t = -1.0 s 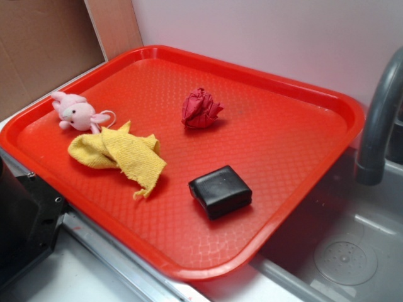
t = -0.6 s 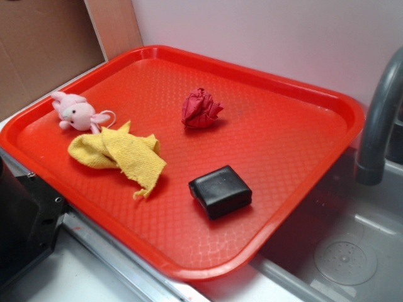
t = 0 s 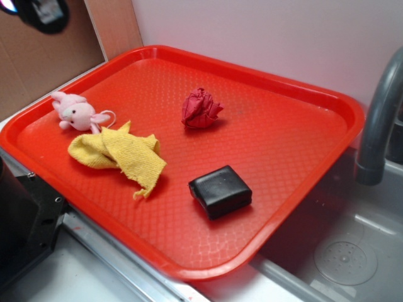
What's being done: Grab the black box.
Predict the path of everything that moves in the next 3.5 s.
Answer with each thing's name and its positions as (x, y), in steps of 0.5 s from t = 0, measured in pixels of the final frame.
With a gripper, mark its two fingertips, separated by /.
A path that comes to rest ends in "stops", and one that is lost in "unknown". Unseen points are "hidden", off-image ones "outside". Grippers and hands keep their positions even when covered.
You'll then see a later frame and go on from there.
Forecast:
black box: (220, 192) (220, 192) (220, 192) (221, 193) (221, 194) (216, 185) (186, 140) (116, 56)
robot's right gripper: (43, 27)/(72, 40) (118, 72)/(149, 95) (187, 118)/(220, 144) (221, 155)/(248, 184) (227, 183)/(250, 219) (230, 194)/(252, 228) (191, 142)/(217, 170) (107, 56)/(142, 69)

